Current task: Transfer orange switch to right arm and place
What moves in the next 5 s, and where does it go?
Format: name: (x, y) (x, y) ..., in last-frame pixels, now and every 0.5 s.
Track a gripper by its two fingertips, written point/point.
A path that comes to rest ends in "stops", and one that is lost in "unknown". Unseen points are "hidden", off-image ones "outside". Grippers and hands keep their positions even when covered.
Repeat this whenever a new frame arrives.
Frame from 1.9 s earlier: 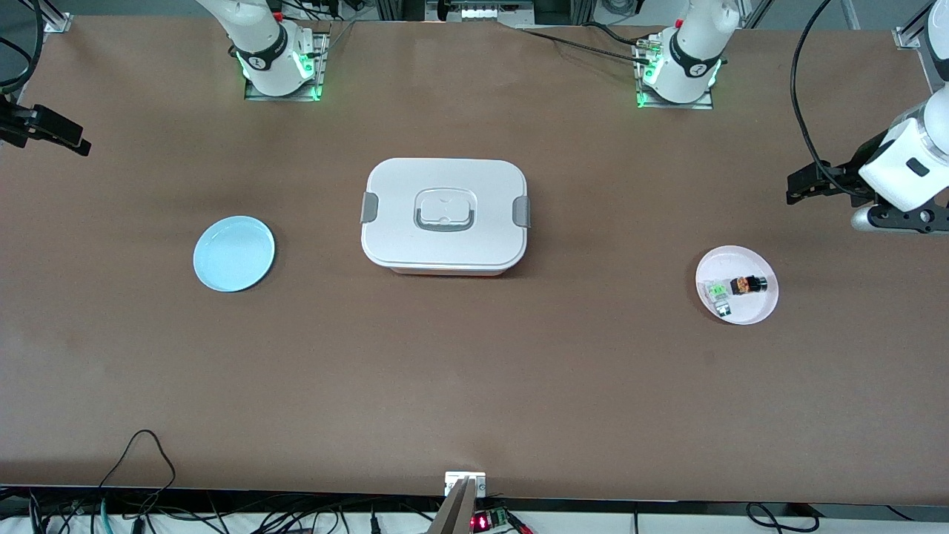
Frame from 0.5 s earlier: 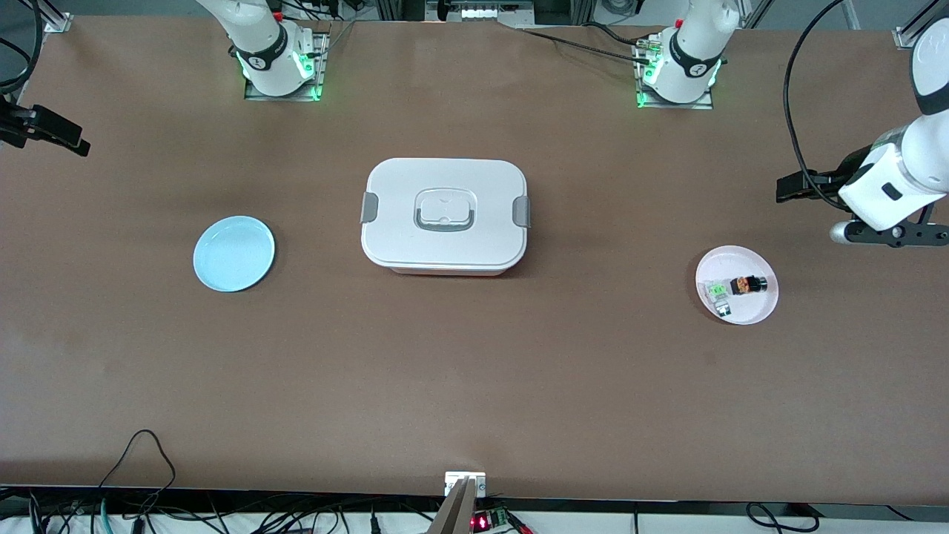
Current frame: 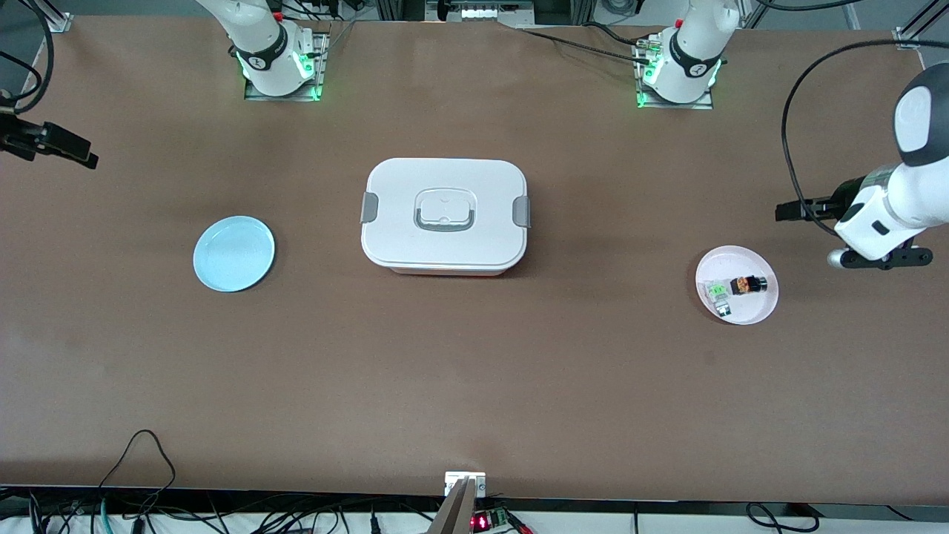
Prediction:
orange and black switch: (749, 285) (749, 285) (749, 285) (749, 285) (749, 285) (749, 285) (751, 284) (758, 276) (734, 269) (657, 259) (570, 246)
robot's left gripper: (777, 217)/(827, 215) (758, 259)/(802, 257) (743, 286)/(783, 283) (737, 287)/(776, 286) (733, 285)/(771, 284) (734, 287)/(763, 286) (738, 289)/(767, 288) (763, 287)/(796, 289) (734, 264)/(760, 279) (649, 244)/(661, 275) (570, 223)/(569, 263)
robot's right gripper: (37, 157)/(93, 164) (62, 175)/(114, 181) (94, 175)/(138, 178) (99, 178)/(143, 181) (104, 181)/(147, 184) (144, 190)/(178, 190) (217, 213)/(231, 212) (272, 210)/(273, 203) (331, 204)/(328, 194) (344, 205)/(333, 192) (368, 203)/(361, 191)

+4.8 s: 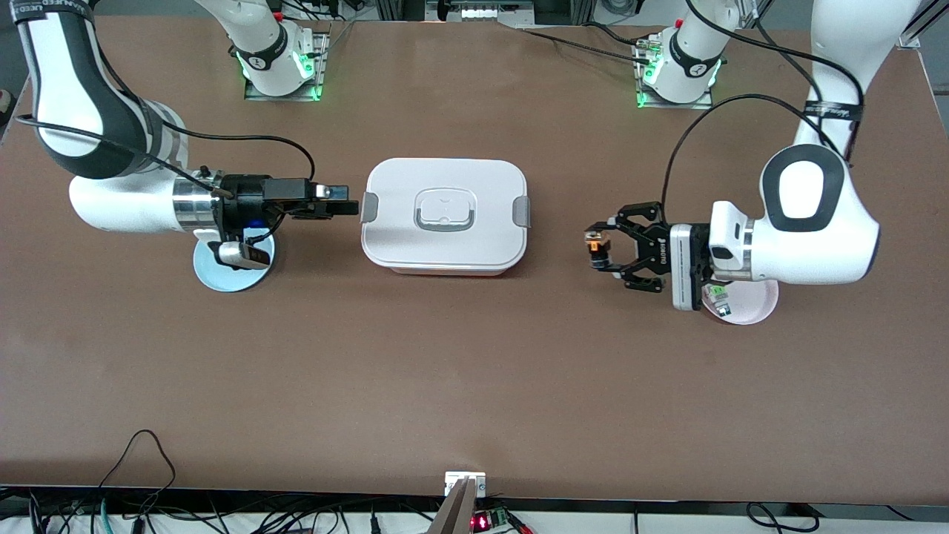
orange and black switch: (598, 249) (533, 242) (480, 236) (452, 232) (442, 231) (441, 231) (440, 231) (440, 230) (439, 229) (383, 238) (323, 248)
robot's left gripper: (593, 228)/(597, 264) (532, 217)/(530, 259) (475, 216)/(476, 259) (451, 211)/(453, 252) (438, 206)/(440, 247) (440, 208)/(442, 249) (439, 207)/(441, 249) (438, 206)/(441, 250) (443, 200)/(446, 256) (483, 199)/(484, 256) (555, 186)/(552, 238)
robot's right gripper: (358, 206)/(349, 193) (374, 202)/(369, 190) (411, 202)/(408, 192) (429, 205)/(426, 200) (445, 211)/(447, 204) (448, 213)/(449, 207) (453, 210)/(454, 205) (453, 209)/(453, 204) (452, 207)/(453, 201) (419, 216)/(423, 207) (337, 236)/(350, 228)

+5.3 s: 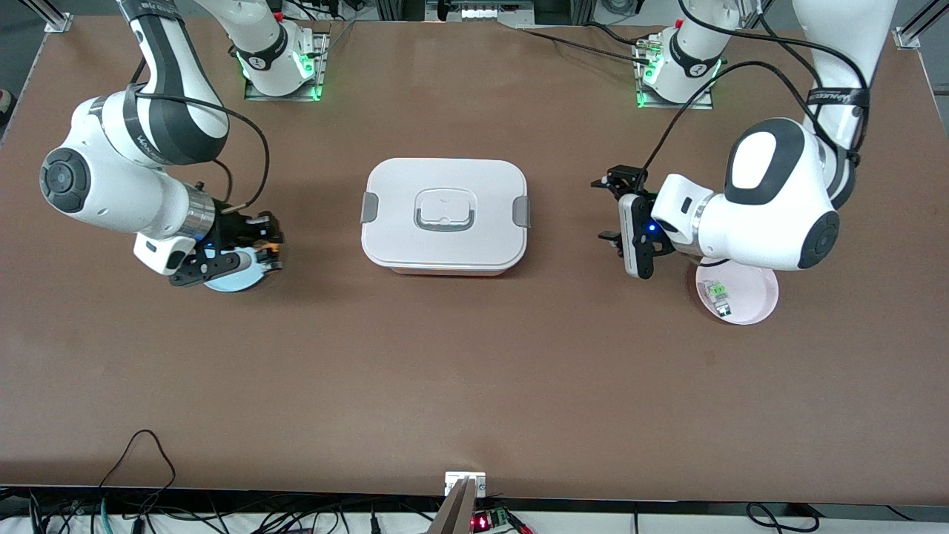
orange and black switch: (270, 254) (232, 258) (216, 257) (218, 255) (223, 254) (227, 254) (233, 252) stops
robot's left gripper: (593, 185)/(599, 232) (654, 182)/(680, 225) (686, 179)/(735, 204) (765, 200)/(823, 211) (782, 189)/(841, 198) stops
robot's right gripper: (263, 243)/(281, 238) (207, 252)/(224, 241) (198, 258)/(209, 242) (202, 257)/(208, 240) (214, 260)/(218, 244) (214, 265)/(217, 249) (220, 262)/(222, 246) (221, 264)/(225, 241) (199, 274)/(211, 236) (170, 286)/(200, 247) (180, 271)/(227, 249)

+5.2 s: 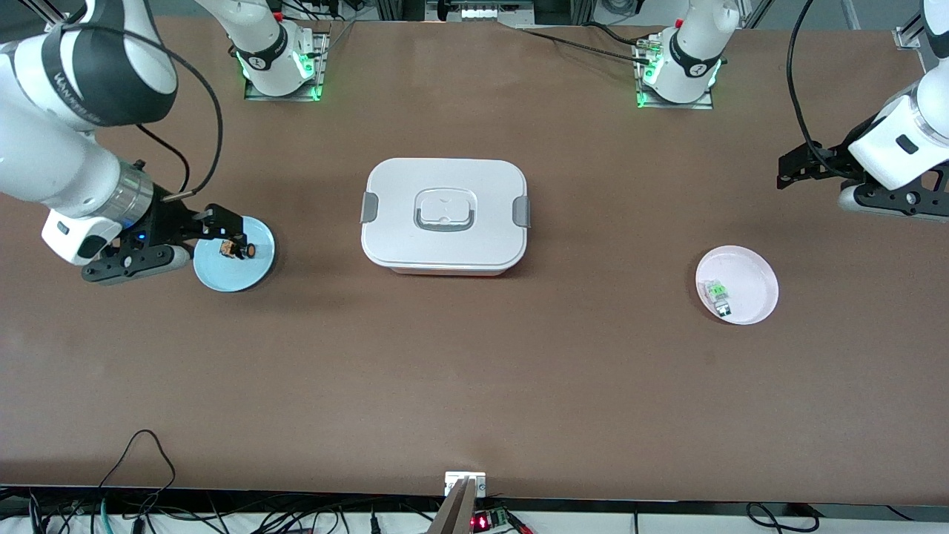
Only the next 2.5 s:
robot's right gripper: (191, 254)/(240, 242) (111, 218)/(168, 223) (32, 205)/(94, 218) outside/(61, 190) (19, 164)/(78, 172) (19, 164)/(79, 172)

